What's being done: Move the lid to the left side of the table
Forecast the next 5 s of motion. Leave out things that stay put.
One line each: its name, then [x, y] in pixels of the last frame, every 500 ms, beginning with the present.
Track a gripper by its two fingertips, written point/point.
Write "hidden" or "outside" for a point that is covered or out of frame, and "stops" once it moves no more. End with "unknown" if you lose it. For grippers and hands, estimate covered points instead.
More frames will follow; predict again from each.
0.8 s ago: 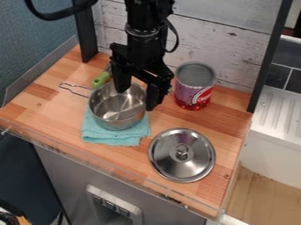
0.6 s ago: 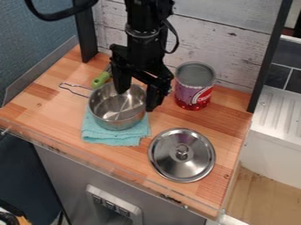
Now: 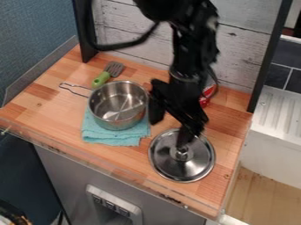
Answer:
round metal lid: [182, 155] [182, 155] [181, 155] [178, 148] [153, 113] [95, 80] [54, 61] [43, 65] [44, 71] [47, 70] [49, 69]
black robot gripper: [154, 124]/[182, 147] [162, 136]/[183, 155] [168, 147]/[183, 160] [170, 147]/[179, 152] [145, 114]/[154, 118] [88, 82]/[97, 83] [49, 64]/[58, 63] [39, 68]/[49, 67] [40, 73]/[50, 73] [42, 72]/[52, 72] [45, 71]/[55, 71]

